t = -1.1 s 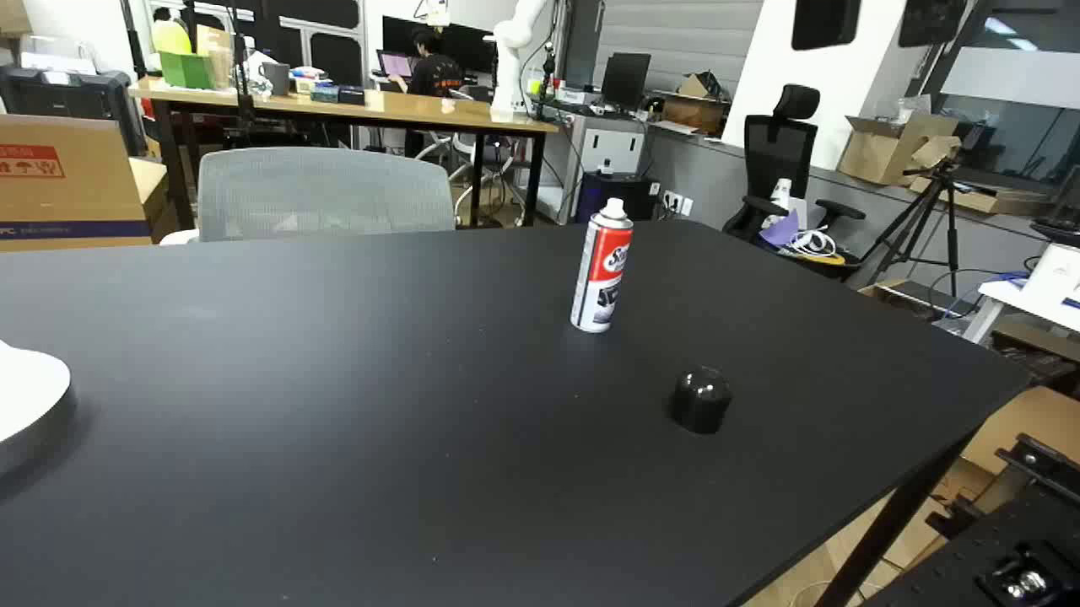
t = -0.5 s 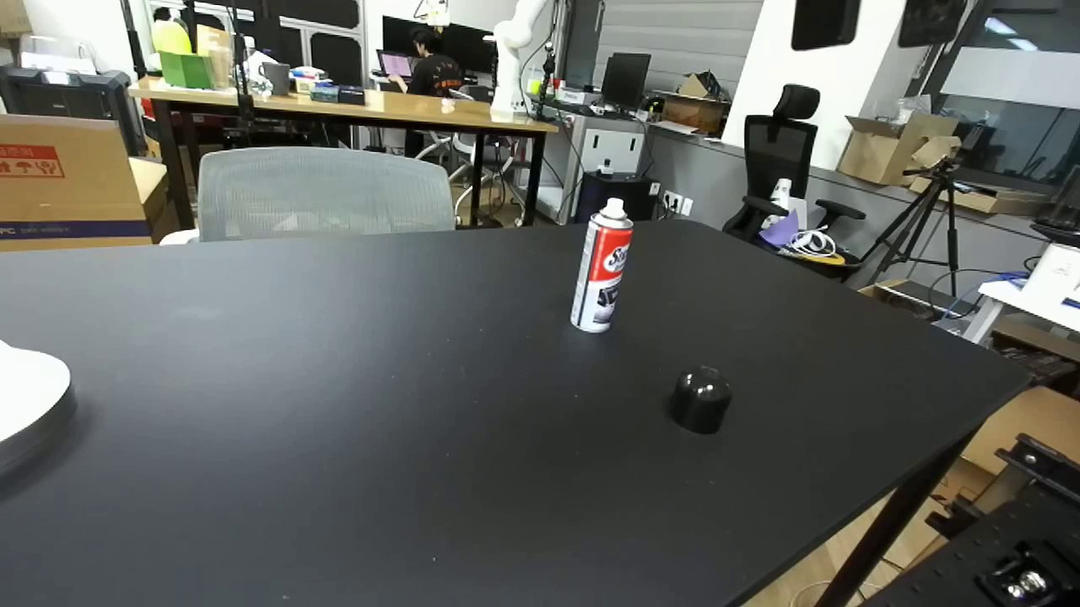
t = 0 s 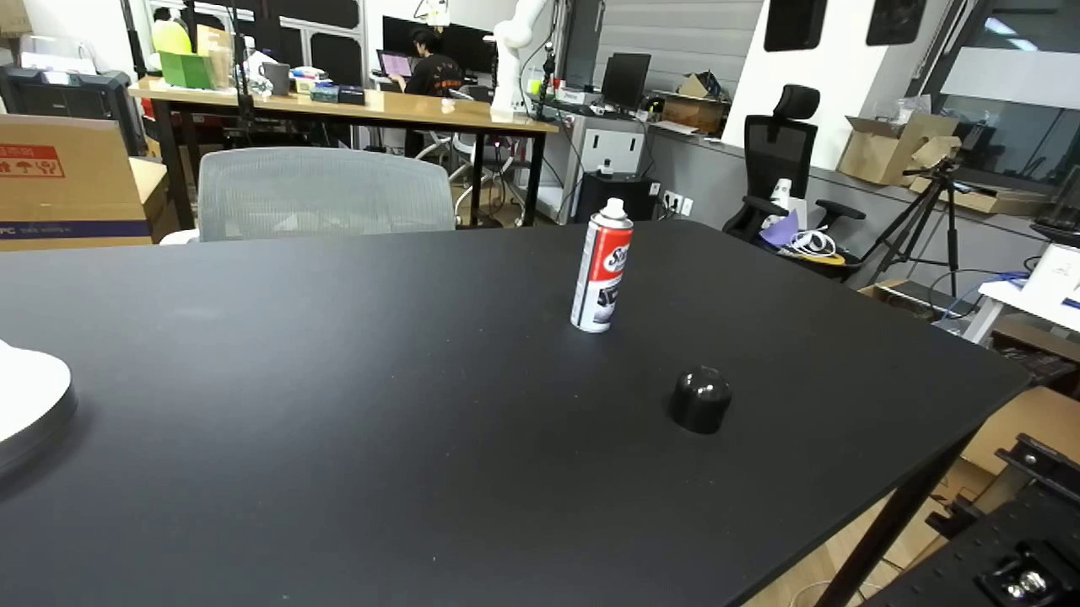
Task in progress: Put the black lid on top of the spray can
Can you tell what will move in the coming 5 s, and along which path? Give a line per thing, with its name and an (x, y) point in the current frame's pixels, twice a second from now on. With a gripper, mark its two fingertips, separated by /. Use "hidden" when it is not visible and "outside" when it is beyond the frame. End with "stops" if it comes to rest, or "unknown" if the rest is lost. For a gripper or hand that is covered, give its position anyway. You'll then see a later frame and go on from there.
black lid: (700, 400) (700, 400) (700, 400) (700, 400) (700, 400) (700, 400) (697, 391) (672, 331) (646, 270) (633, 213) (645, 165)
gripper: (880, 39)/(791, 44) (834, 117)/(789, 124) (830, 162)/(806, 170) (764, 165)/(722, 178) (740, 266)/(695, 287) (734, 351)/(690, 380) (724, 384)/(689, 411) (701, 367)/(674, 385) (666, 300)/(635, 313) (657, 176)/(622, 175) (666, 150)/(631, 147)

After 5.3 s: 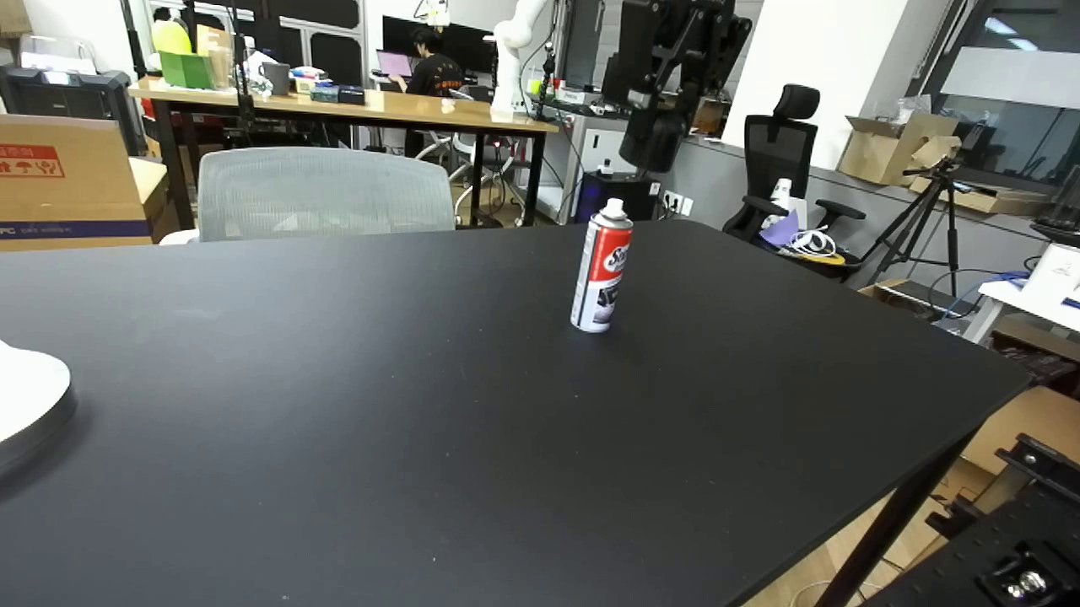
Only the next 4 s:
black lid: (651, 140) (651, 143) (627, 158) (617, 162) (619, 172) (619, 183) (618, 192) (618, 198) (618, 201)
gripper: (675, 132)/(640, 134) (676, 135)/(641, 138) (649, 156)/(614, 156) (638, 161)/(601, 159) (641, 170)/(604, 167) (642, 181)/(605, 180) (641, 190)/(604, 188) (641, 198)/(604, 197) (649, 195)/(596, 193)

